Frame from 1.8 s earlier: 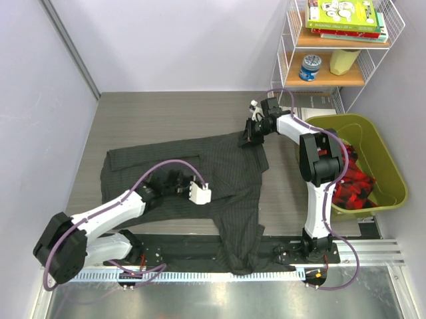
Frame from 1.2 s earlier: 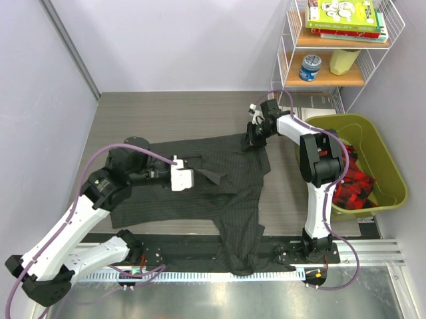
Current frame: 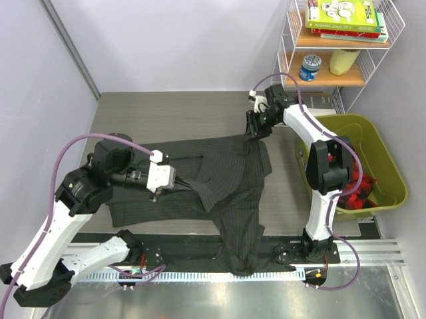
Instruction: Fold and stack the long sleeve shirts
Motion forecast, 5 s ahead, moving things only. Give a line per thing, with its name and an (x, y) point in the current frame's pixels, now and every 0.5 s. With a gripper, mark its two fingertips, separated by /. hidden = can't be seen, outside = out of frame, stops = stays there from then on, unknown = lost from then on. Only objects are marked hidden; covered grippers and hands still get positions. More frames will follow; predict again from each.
dark pinstriped long sleeve shirt: (198, 189) (198, 189) (198, 189) (198, 189) (196, 189) (196, 189) (196, 189) (196, 189) (197, 178) (198, 163) (198, 161)
robot's left gripper: (193, 189)/(193, 189) (195, 180)/(195, 180) (188, 155)/(188, 155) (158, 151)/(158, 151) (136, 150)/(136, 150) (126, 161)/(126, 161) (113, 167)/(122, 164) (126, 168)/(141, 172) (121, 174)/(135, 178) (127, 152)/(141, 156) (233, 183)/(229, 205)
robot's right gripper: (244, 141)/(249, 141) (238, 156)/(241, 155) (237, 152)/(243, 150) (234, 152)/(244, 148) (235, 156)/(244, 153) (235, 157)/(244, 154) (235, 153)/(244, 150) (237, 152)/(245, 148) (240, 159)/(248, 154) (238, 140)/(248, 132) (251, 161)/(263, 157)

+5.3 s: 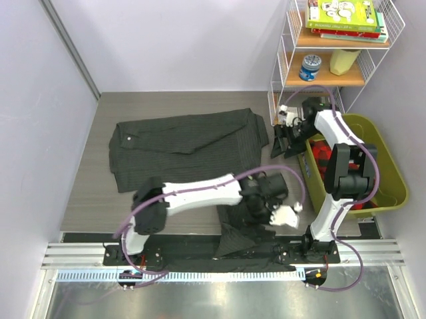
robot's left gripper: (259, 218)/(253, 239) (250, 235)/(249, 239) (226, 163)/(226, 163) (203, 187)/(203, 187) (216, 227)/(216, 228) (194, 182)/(200, 196) (180, 182)/(194, 187) (184, 189)/(196, 190) (205, 176)/(205, 176) (179, 240)/(178, 241) (174, 204)/(175, 214)
robot's right gripper: (271, 157)/(283, 157) (274, 156)/(286, 156) (262, 150)/(273, 149) (237, 162)/(248, 161) (239, 168)/(248, 167) (243, 181)/(251, 180) (245, 184)/(252, 183) (245, 185)/(252, 184) (248, 183)/(257, 180) (251, 186)/(259, 181) (254, 211)/(256, 196)

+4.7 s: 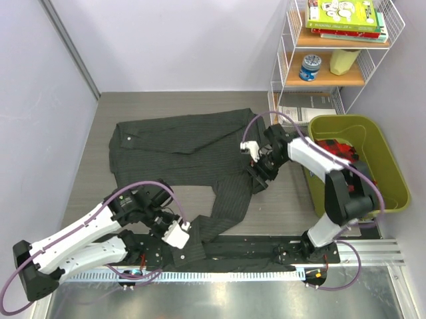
robot's left gripper: (181, 231)/(175, 241) (159, 186)/(163, 194) (128, 182)/(135, 188) (151, 188)/(156, 201) (189, 205)/(190, 220) (198, 198)/(201, 211) (203, 205)/(203, 219) (202, 211)/(201, 223) (202, 217)/(202, 217) (206, 214)/(206, 214) (232, 237)/(231, 237)
robot's right gripper: (253, 193)/(260, 183) (249, 224)/(248, 206) (238, 218)/(237, 212) (237, 190)/(237, 190) (239, 188)/(239, 188) (245, 194)/(245, 194) (248, 198)/(248, 198) (246, 199)/(246, 199) (245, 199)/(245, 199) (245, 198)/(245, 198) (243, 184)/(243, 184)

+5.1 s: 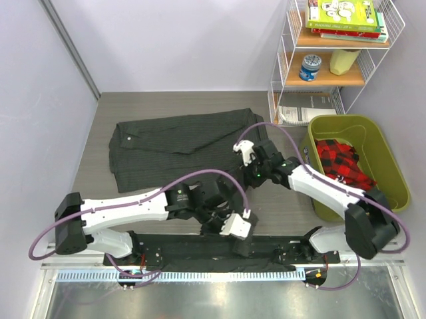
dark pinstriped long sleeve shirt: (196, 159) (197, 161) (199, 162) (199, 162) (196, 165) (193, 158) (192, 154) stops
robot's left gripper: (225, 236)/(224, 239) (156, 182)/(160, 192) (133, 188)/(135, 196) (130, 192)/(130, 194) (124, 199)/(124, 199) (119, 168)/(119, 168) (125, 163)/(125, 163) (126, 167)/(126, 167) (126, 167)/(126, 167) (125, 163)/(125, 164) (128, 156)/(134, 164)
robot's right gripper: (245, 182)/(245, 182) (250, 181)/(250, 181) (251, 181)/(251, 181) (252, 181)/(252, 181) (256, 175)/(256, 175) (248, 136)/(248, 136) (240, 127)/(240, 127) (234, 124)/(234, 124) (224, 116)/(224, 116) (223, 123)/(225, 121) (243, 127)/(251, 120)

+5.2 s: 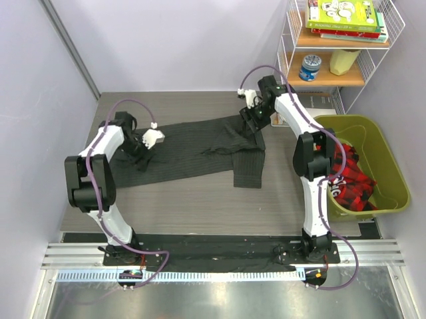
dark pinstriped long sleeve shirt: (190, 152) (190, 156) (190, 162) (190, 162) (190, 162) (190, 162) (189, 162) (189, 162) (187, 161) stops
robot's left gripper: (139, 163)/(145, 170) (137, 174)/(142, 181) (142, 171)/(148, 181) (153, 166)/(159, 177) (153, 164)/(159, 177) (157, 162)/(162, 173) (158, 164)/(164, 176) (158, 164)/(165, 176) (167, 158)/(173, 171) (180, 163)/(184, 179) (191, 162)/(188, 178)
robot's right gripper: (246, 137)/(253, 132) (242, 156)/(247, 153) (250, 161)/(260, 158) (264, 177)/(274, 174) (262, 184)/(263, 184) (237, 149)/(237, 149) (261, 181)/(270, 182) (254, 185)/(258, 186) (240, 152)/(240, 152) (200, 162)/(201, 162) (202, 161)/(210, 156)

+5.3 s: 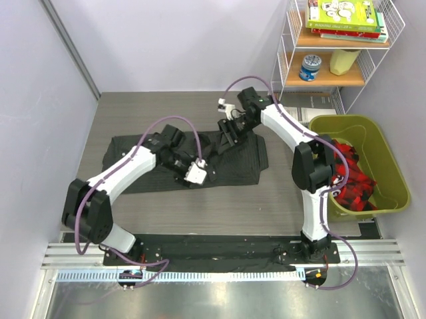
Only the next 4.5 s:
dark pinstriped long sleeve shirt: (184, 160) (184, 160) (185, 159) (185, 158) (186, 156) (186, 155) (186, 155) stops
robot's left gripper: (204, 171)/(198, 185) (213, 175)/(208, 181) (220, 128)/(220, 128) (209, 111)/(209, 111) (206, 97)/(206, 97) (197, 91)/(197, 91) (197, 87)/(197, 87) (199, 88)/(199, 88) (165, 92)/(179, 88) (141, 109)/(160, 104)
robot's right gripper: (219, 154)/(226, 151) (230, 151)/(239, 150) (242, 129)/(258, 123) (235, 127)/(248, 121) (221, 115)/(230, 113) (219, 88)/(219, 88) (215, 102)/(222, 103) (213, 98)/(213, 98) (212, 70)/(212, 70) (211, 72)/(211, 72)

